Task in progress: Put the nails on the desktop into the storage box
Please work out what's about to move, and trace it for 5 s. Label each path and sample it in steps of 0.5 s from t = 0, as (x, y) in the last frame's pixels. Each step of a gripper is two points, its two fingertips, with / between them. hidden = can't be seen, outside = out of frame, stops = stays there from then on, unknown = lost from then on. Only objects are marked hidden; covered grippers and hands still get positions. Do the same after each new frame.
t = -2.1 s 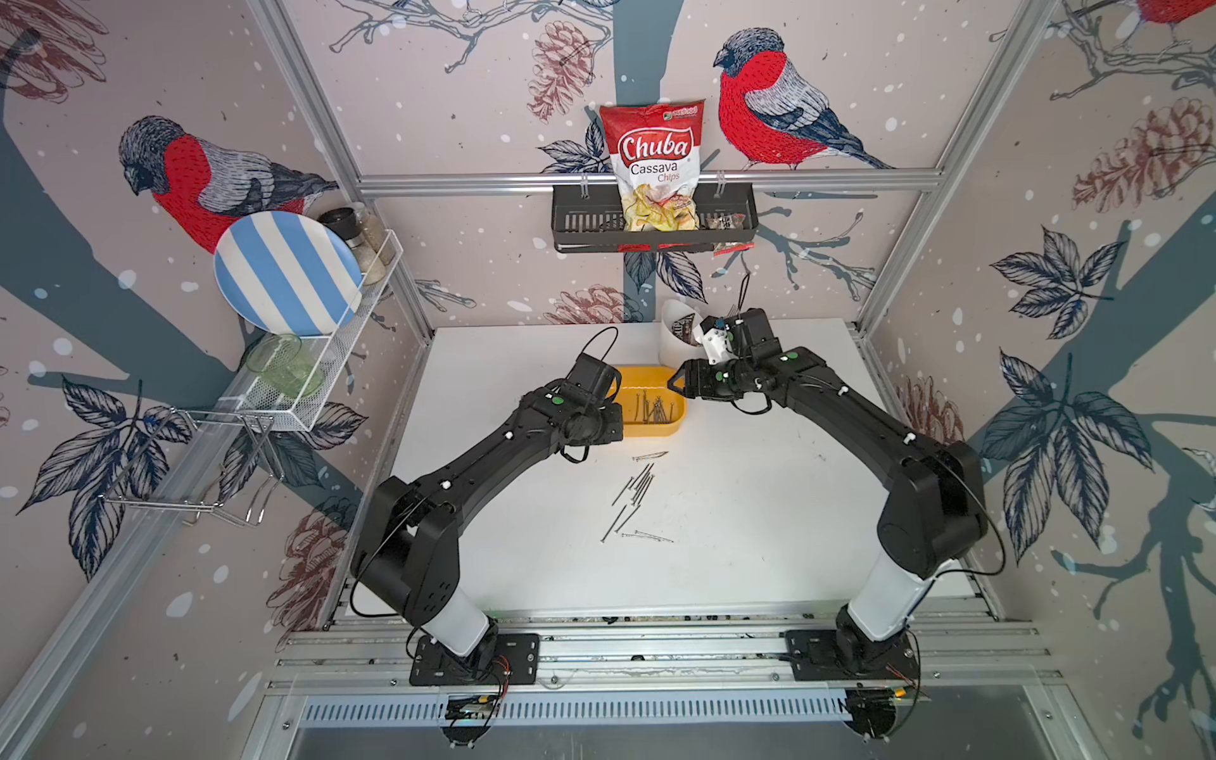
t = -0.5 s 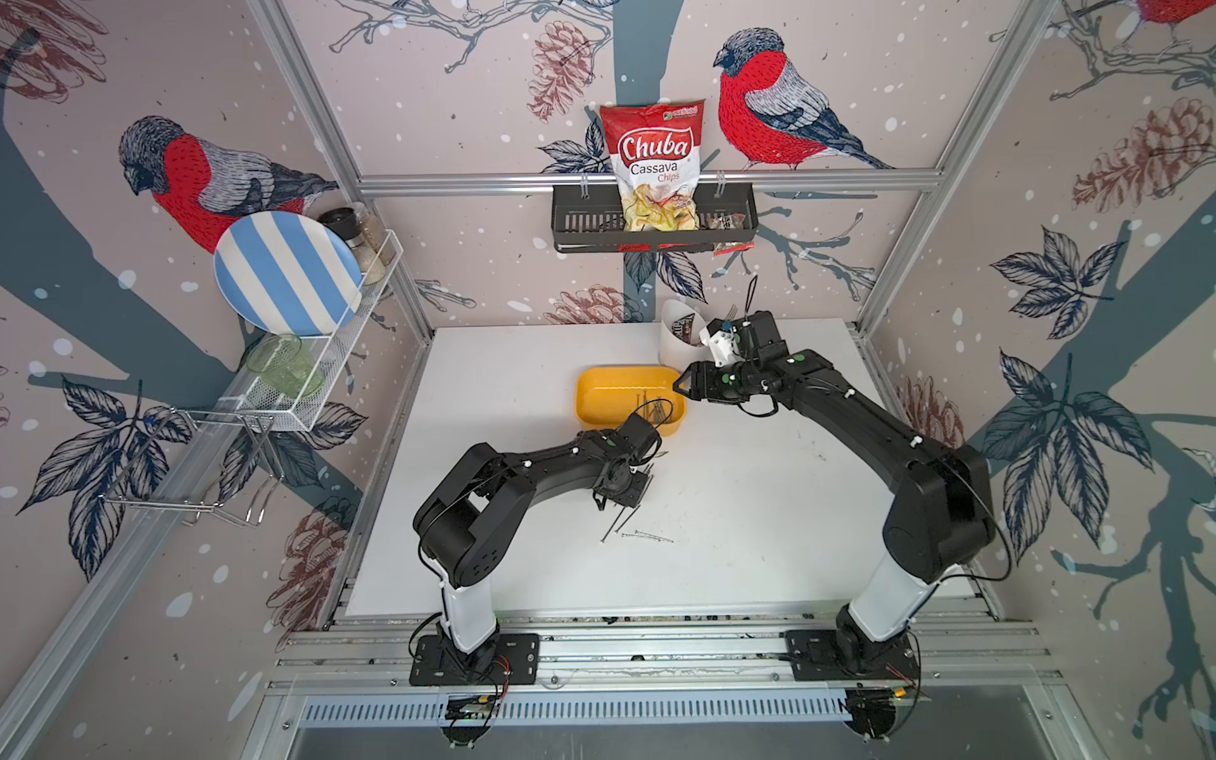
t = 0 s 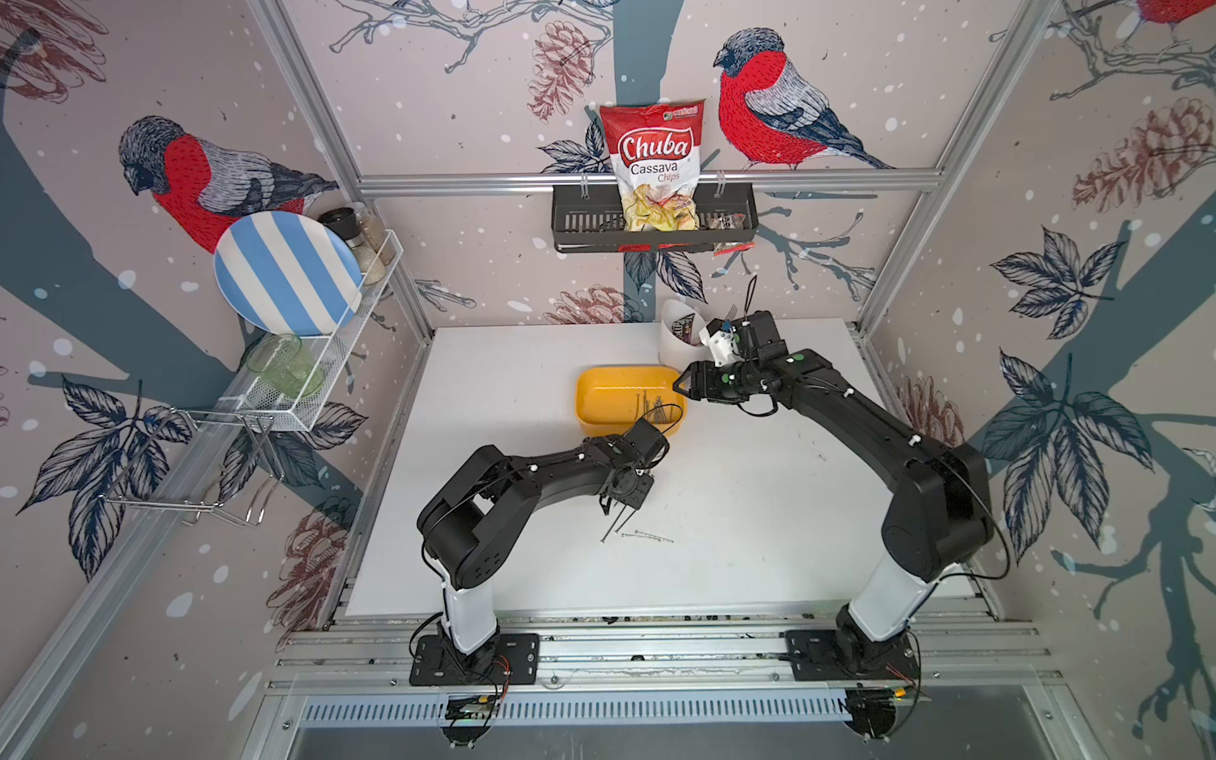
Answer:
thin steel nail: hidden hidden hidden (612, 433) (610, 407) (610, 414) stops
left gripper: (625, 502)/(633, 492) (627, 498)/(631, 494) (621, 468)/(625, 463) (615, 437)/(619, 432) (619, 403)/(623, 399) (619, 410)/(623, 407) (619, 416)/(627, 407) (619, 412)/(623, 401) (605, 458)/(604, 447) (606, 493)/(604, 483) (609, 500)/(607, 490)
right gripper: (675, 389)/(673, 384) (675, 389)/(673, 384) (673, 390)/(671, 385) (671, 391)/(669, 386) (678, 383)/(676, 373) (686, 401)/(675, 378) (701, 380)/(690, 355) (684, 389)/(675, 372) (659, 483)/(649, 469) (660, 537)/(648, 522) (663, 542)/(652, 529)

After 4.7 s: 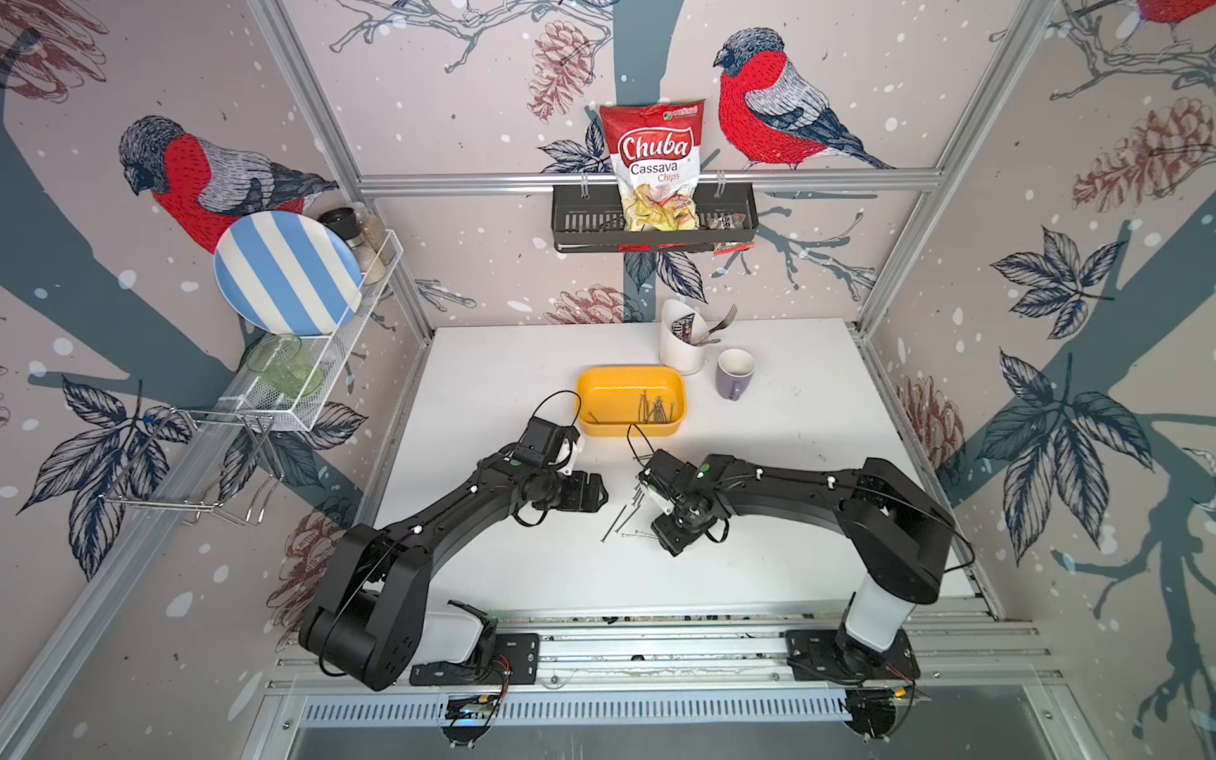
thin steel nail: (654, 536) (654, 536) (653, 534) (652, 530) (661, 485) hidden hidden hidden hidden hidden (656, 408)
right gripper: (665, 547)/(654, 532) (661, 539)/(651, 527) (654, 533)/(646, 524) (647, 529)/(642, 524) (658, 483)/(655, 478) (648, 415)/(645, 410) (638, 392)/(636, 385) (645, 396)/(641, 388) (651, 399)/(646, 390) (648, 458)/(640, 447) (639, 536)/(628, 523)

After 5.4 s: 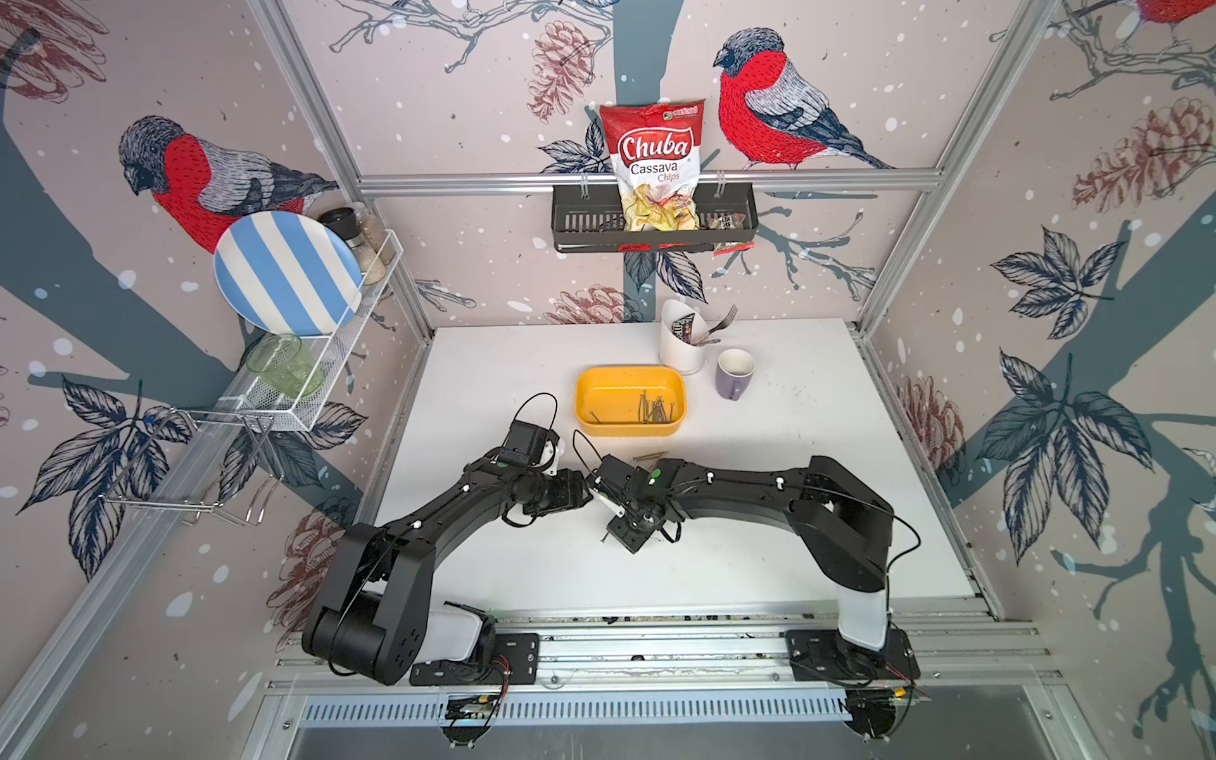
thin steel nail: (640, 538) (641, 538) (643, 542) (646, 545) hidden (599, 442) (591, 452) (591, 452) hidden hidden hidden
left gripper: (591, 498)/(591, 488) (591, 498)/(591, 488) (591, 498)/(591, 488) (593, 498)/(593, 488) (593, 498)/(593, 488) (583, 487)/(582, 478) (559, 467)/(556, 458) (547, 463)/(543, 455) (551, 469)/(547, 462) stops
right gripper: (635, 545)/(623, 532) (636, 545)/(628, 536) (637, 542)/(632, 536) (642, 529)/(637, 523) (649, 456)/(644, 450) (638, 415)/(633, 408) (616, 432)/(607, 422) (598, 458)/(588, 446) (597, 462)/(587, 448) (593, 458)/(587, 452) (592, 445)/(588, 439)

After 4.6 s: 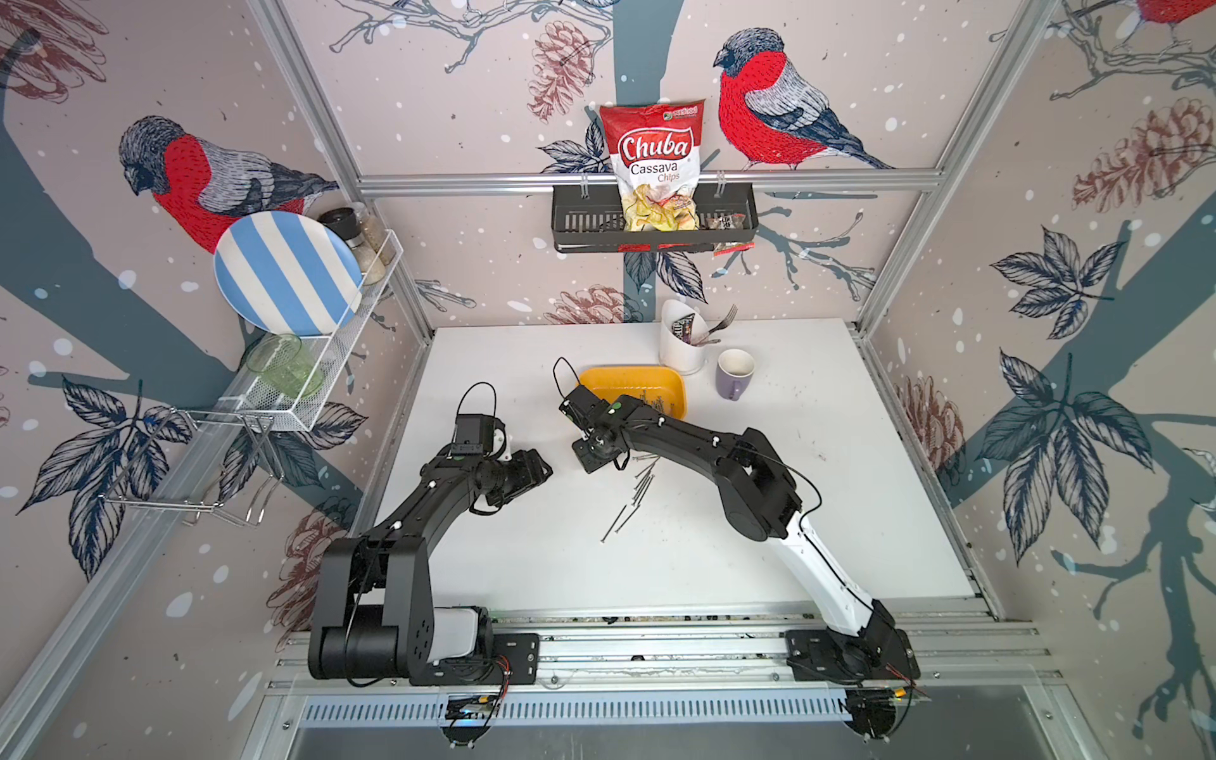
left gripper: (553, 471)/(549, 464) (553, 471)/(549, 464) (555, 473)/(551, 466) (567, 480)/(563, 471) (585, 486)/(581, 476) (602, 491)/(600, 482) (609, 512)/(612, 500) (612, 538)/(621, 521) (613, 533)/(619, 523) (614, 528)/(617, 523) (614, 520)/(617, 514)
right gripper: (591, 458)/(587, 452) (592, 442)/(588, 436) (625, 412)/(621, 407) (653, 406)/(648, 399) (659, 411)/(654, 402) (662, 409)/(657, 398) (663, 420)/(658, 409) (663, 435)/(659, 424) (678, 418)/(675, 408) (688, 403)/(686, 394) (679, 395)/(677, 387)

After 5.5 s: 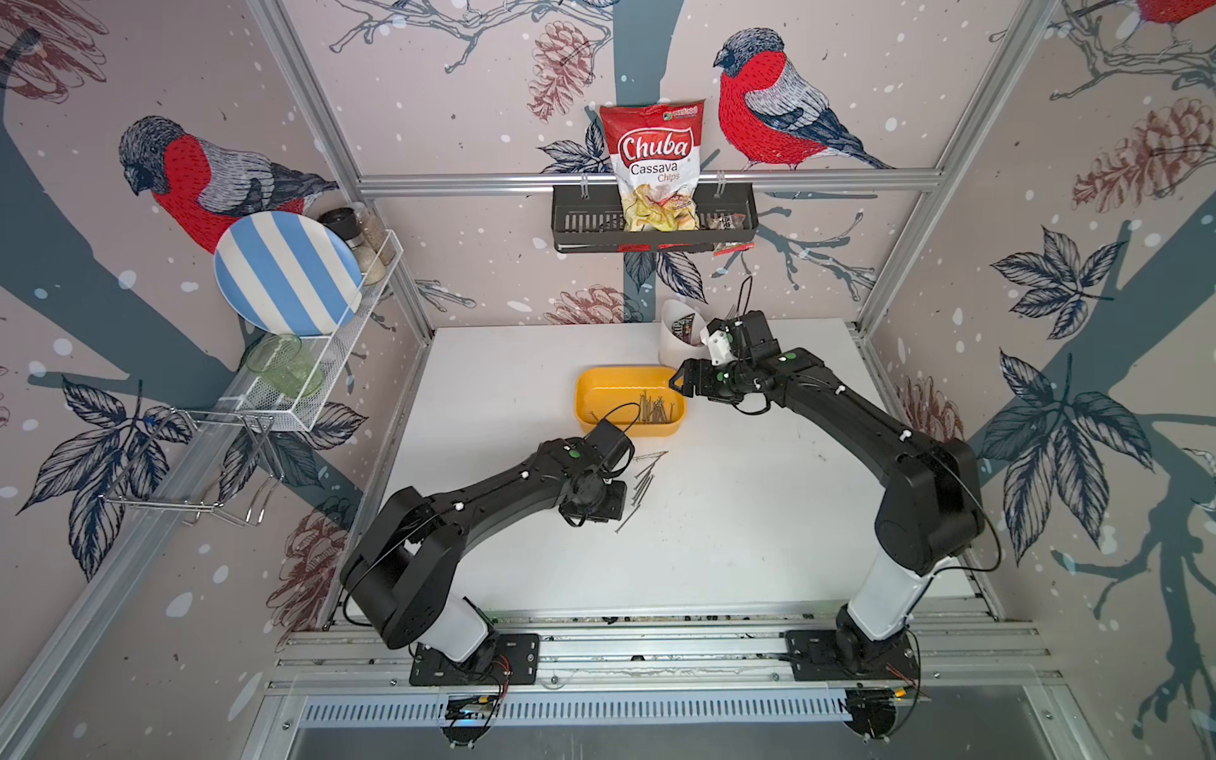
left gripper: (614, 511)/(617, 505) (631, 458)/(633, 453) (644, 416)/(646, 410) (642, 416)/(646, 410) (640, 410)/(646, 399) (636, 488)/(644, 477) (632, 513)/(642, 499) (629, 528)/(639, 514) stops
right gripper: (671, 388)/(669, 380) (687, 383)/(684, 376) (700, 381)/(696, 374) (701, 388)/(699, 380) (675, 401)/(673, 393) (703, 407)/(701, 401) stops

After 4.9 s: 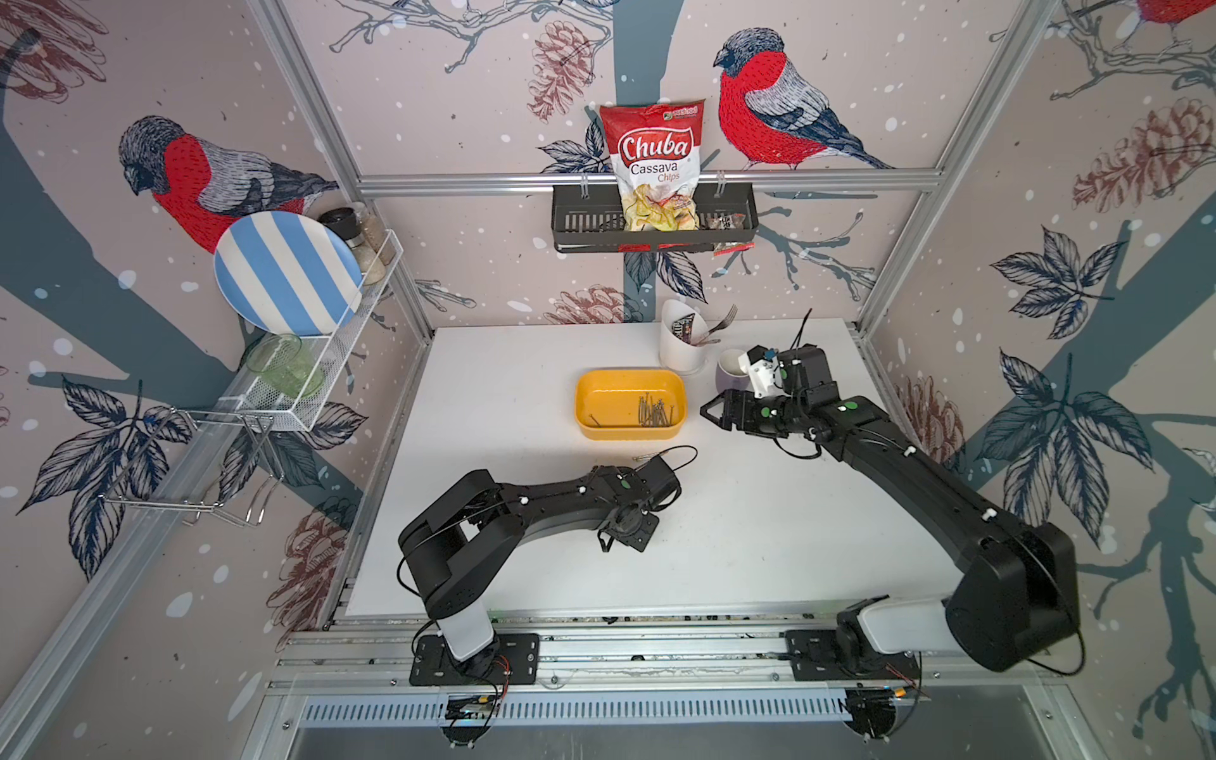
left gripper: (631, 526)/(635, 521) (636, 530)/(640, 524) (636, 467)/(640, 462) (636, 405)/(640, 399) (637, 413)/(642, 406) (638, 407)/(644, 395) (629, 483)/(635, 469) (631, 483)/(639, 470) (634, 484)/(644, 471) stops

